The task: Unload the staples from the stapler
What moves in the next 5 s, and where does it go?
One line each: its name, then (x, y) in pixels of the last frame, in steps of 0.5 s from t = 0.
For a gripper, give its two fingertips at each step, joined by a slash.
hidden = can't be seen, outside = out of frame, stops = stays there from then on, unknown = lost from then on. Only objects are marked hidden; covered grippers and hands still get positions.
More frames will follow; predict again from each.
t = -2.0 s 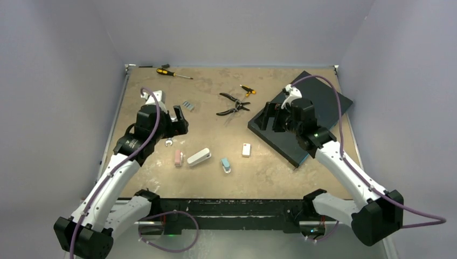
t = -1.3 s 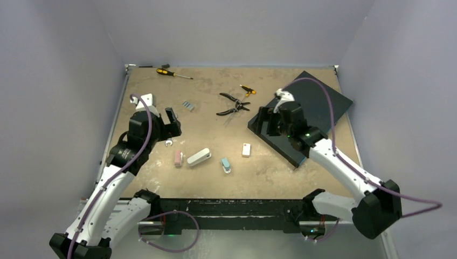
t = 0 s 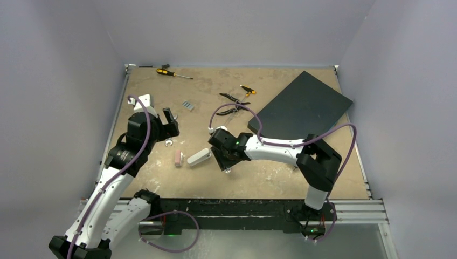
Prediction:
small light blue stapler: (226, 165) (226, 165) (237, 145) (241, 136) (234, 136) (227, 136) (226, 138) (226, 138) (227, 136) (229, 135) (231, 136)
left gripper: (166, 109)/(178, 131) (166, 109)/(178, 131) (186, 121)/(204, 136) (206, 135)/(227, 146) (212, 138)/(228, 149) (218, 142)/(229, 151) (220, 142)/(230, 150) (222, 142)/(231, 148) (224, 140)/(230, 145) (223, 138)/(229, 143) (220, 139)/(229, 143)
right gripper: (221, 169)/(231, 165) (222, 168)/(230, 165) (237, 147)/(243, 147) (241, 137)/(246, 139) (235, 136)/(239, 140) (229, 136)/(232, 140) (228, 138)/(231, 143) (228, 139)/(231, 143) (230, 138)/(232, 143) stops

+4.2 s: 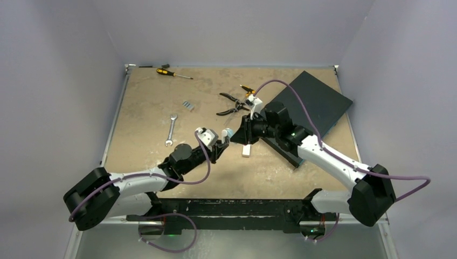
small light blue stapler: (228, 135) (230, 136) (232, 136) (234, 136) (235, 136) (235, 135) (232, 131) (229, 134) (231, 136) (233, 141) (235, 147)
left gripper: (225, 138)/(229, 142) (222, 138)/(229, 143) (218, 139)/(228, 143) (215, 139)/(228, 144) (212, 139)/(227, 144) (212, 138)/(229, 146) (223, 133)/(236, 151) (221, 130)/(235, 144) (226, 136)/(236, 145) (225, 137)/(234, 146) (223, 137)/(231, 146)
right gripper: (231, 138)/(233, 142) (232, 138)/(235, 142) (233, 137)/(237, 141) (235, 137)/(238, 141) (236, 137)/(240, 141) (236, 136)/(240, 139) (232, 132)/(236, 137) (230, 137)/(234, 141) (233, 139)/(236, 143) (236, 147)/(239, 151) (238, 155)/(243, 159)

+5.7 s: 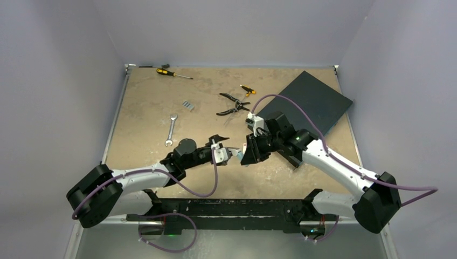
small light blue stapler: (237, 152) (238, 152) (230, 141) (221, 129) (213, 120) (210, 120) (208, 119) (208, 119) (208, 120) (213, 127) (216, 126)
left gripper: (229, 138)/(235, 150) (233, 145)/(235, 151) (228, 138)/(231, 143) (223, 131)/(226, 135) (217, 124)/(221, 128) (215, 123)/(218, 127) (214, 123)/(217, 126) (214, 122)/(217, 126) (215, 122)/(218, 126) (218, 124)/(220, 127) (221, 123)/(223, 127)
right gripper: (241, 162)/(245, 165) (241, 159)/(245, 162) (244, 147)/(242, 153) (247, 135)/(238, 145) (237, 133)/(225, 145) (229, 128)/(217, 139) (223, 124)/(213, 135) (220, 124)/(214, 134) (220, 126)/(216, 134) (226, 132)/(220, 140) (229, 130)/(219, 142)

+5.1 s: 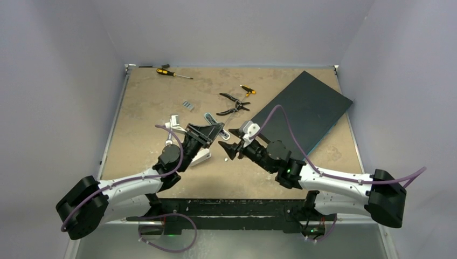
small light blue stapler: (216, 126) (218, 128) (218, 129) (209, 121) (201, 108) stops
left gripper: (221, 123)/(224, 127) (224, 127)/(226, 130) (224, 127)/(226, 130) (172, 118)/(200, 122) (157, 123)/(180, 131) (156, 125)/(177, 134) (163, 126)/(181, 140) (178, 150)/(189, 156) (178, 154)/(188, 158) stops
right gripper: (229, 129)/(218, 142) (226, 132)/(219, 140) (224, 134)/(219, 140) (212, 123)/(207, 127) (203, 109)/(198, 110) (205, 110)/(198, 111) (208, 112)/(197, 111) (223, 112)/(212, 118) (226, 115)/(216, 124) (229, 118)/(220, 129) (232, 121)/(224, 134)

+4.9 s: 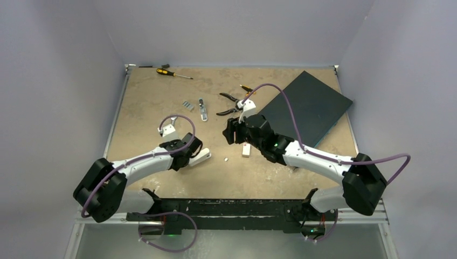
small pink stapler: hidden hidden hidden (219, 140) (221, 150) (222, 151) (221, 151) (221, 153) (217, 149) (212, 145) (209, 143)
left gripper: (176, 159)/(184, 159) (182, 140)/(190, 143) (201, 137)/(207, 143) (218, 136)/(222, 144) (224, 145)/(224, 154) (224, 147)/(224, 155) (224, 147)/(224, 156) (221, 147)/(221, 157) (218, 141)/(218, 151) (213, 136)/(215, 145) (211, 133)/(214, 142)
right gripper: (231, 121)/(224, 134) (238, 122)/(226, 134) (234, 136)/(229, 152) (232, 147)/(231, 167) (231, 143)/(232, 166) (225, 144)/(225, 161) (224, 148)/(223, 158) (223, 149)/(222, 160) (221, 149)/(219, 160) (216, 147)/(213, 157) (212, 147)/(206, 157)

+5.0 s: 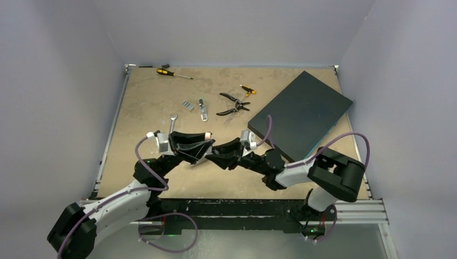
small pink stapler: (209, 143) (213, 140) (216, 136) hidden hidden hidden (222, 148) (219, 159) stops
left gripper: (211, 133)/(214, 142) (214, 130)/(218, 138) (217, 127)/(222, 135) (235, 132)/(240, 142) (252, 146)/(253, 156) (242, 144)/(244, 153) (223, 141)/(226, 149) (221, 152)/(221, 163) stops
right gripper: (211, 147)/(206, 157) (229, 144)/(221, 156) (246, 141)/(237, 155) (268, 139)/(256, 148) (273, 139)/(261, 147) (274, 140)/(262, 149) (262, 142)/(252, 156) (228, 146)/(226, 167) (215, 152)/(216, 169) (216, 154)/(215, 166) (218, 155)/(215, 165)

